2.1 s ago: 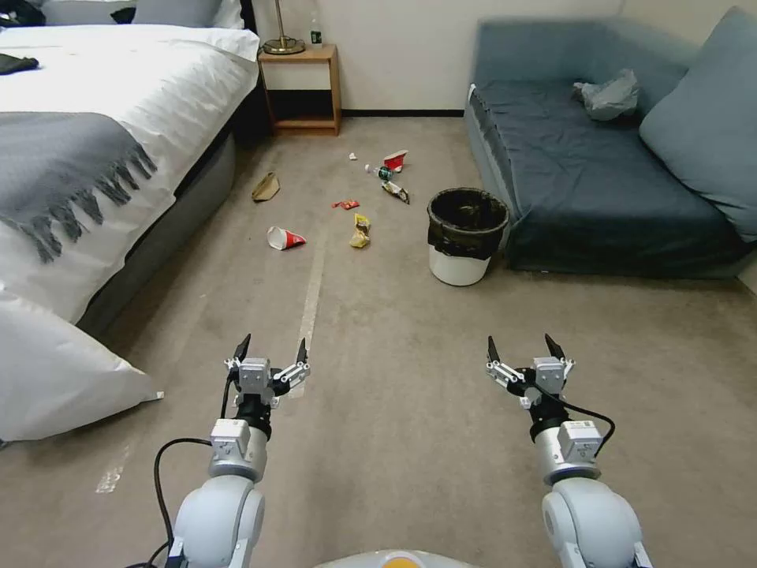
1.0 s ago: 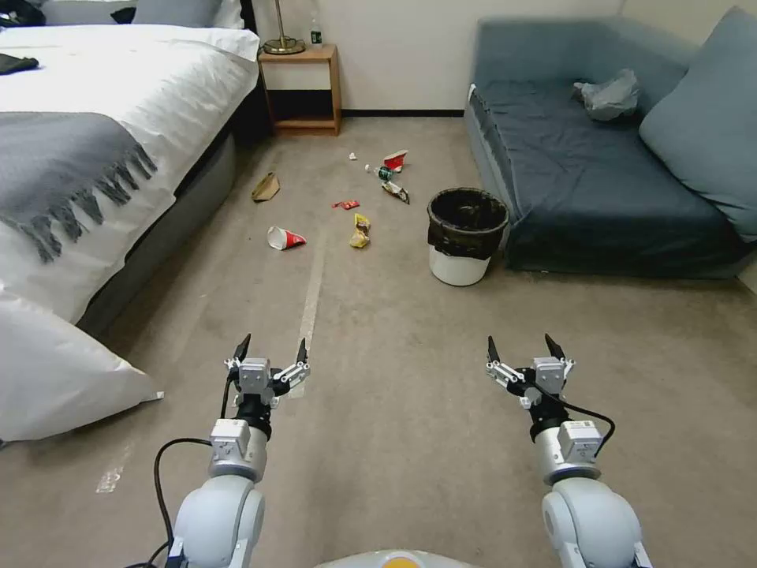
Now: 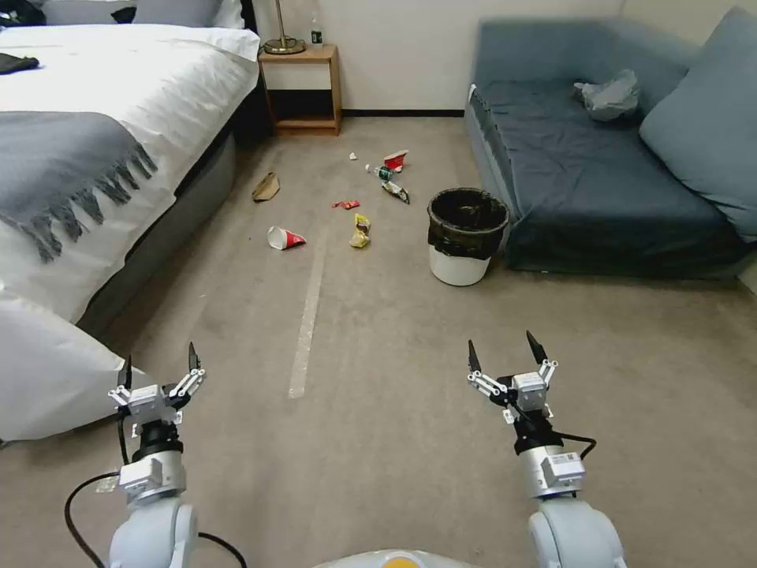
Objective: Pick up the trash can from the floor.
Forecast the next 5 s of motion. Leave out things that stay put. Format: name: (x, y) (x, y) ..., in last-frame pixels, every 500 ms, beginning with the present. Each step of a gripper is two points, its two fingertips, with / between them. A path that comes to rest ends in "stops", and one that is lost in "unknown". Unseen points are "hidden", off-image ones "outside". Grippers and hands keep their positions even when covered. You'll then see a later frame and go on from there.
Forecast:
white trash can with black liner: (466, 235) (462, 235) (457, 235) (453, 234) (394, 231) (367, 231) (354, 232) (353, 237) (352, 243) (351, 249) (350, 260)
robot's left gripper: (127, 354)/(190, 340) (163, 334)/(221, 326) (163, 336)/(220, 328) (164, 338)/(221, 330) stops
robot's right gripper: (527, 333)/(470, 342) (531, 329)/(473, 338) (531, 330)/(474, 337) (531, 330)/(474, 338) (529, 329)/(472, 336) (524, 324)/(467, 332) (511, 327)/(455, 340) (505, 329)/(451, 344) stops

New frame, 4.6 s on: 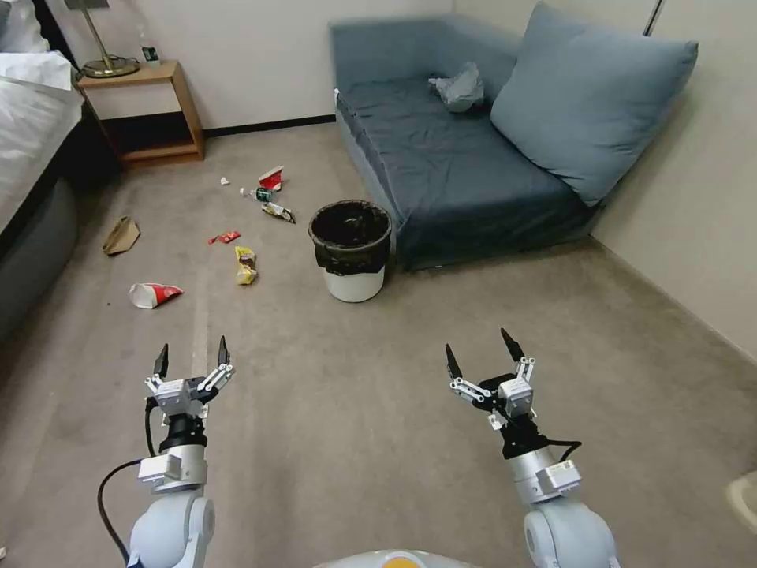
white trash can with black liner: (351, 250) (350, 262) (349, 275) (347, 289) (346, 307) (344, 325) (342, 344) (341, 361) (341, 364) stops
robot's left gripper: (165, 343)/(222, 334) (166, 342)/(222, 332) (167, 342)/(223, 332) (167, 341)/(224, 332) (168, 340)/(224, 331) (176, 336)/(232, 328) (178, 336)/(233, 328) (192, 330)/(246, 323) (234, 323)/(282, 313) (249, 348)/(296, 336) (264, 360)/(307, 344)

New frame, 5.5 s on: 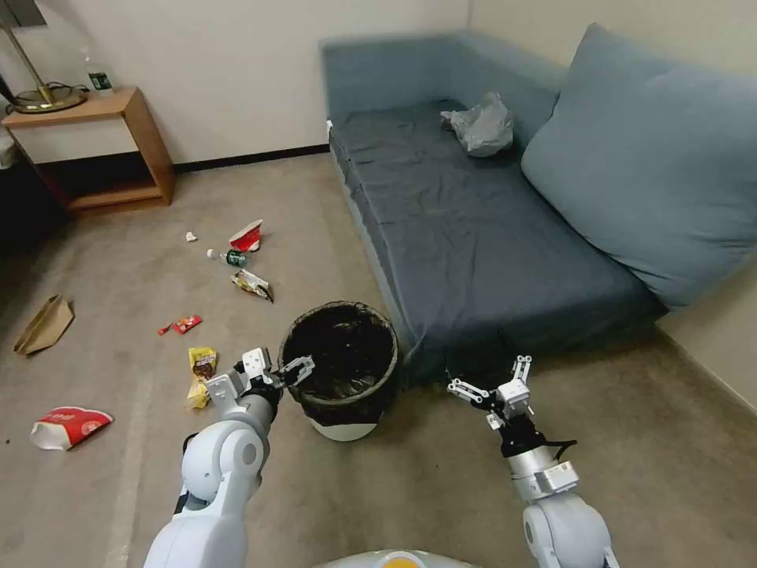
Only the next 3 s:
white trash can with black liner: (341, 369) (341, 369) (336, 365) (331, 361) (327, 355) (325, 346) (325, 344)
robot's left gripper: (272, 363)/(312, 346) (285, 364)/(303, 356) (292, 363)/(294, 362) (278, 357)/(280, 356) (271, 348)/(273, 347) (267, 339)/(269, 338) (266, 338)/(269, 337)

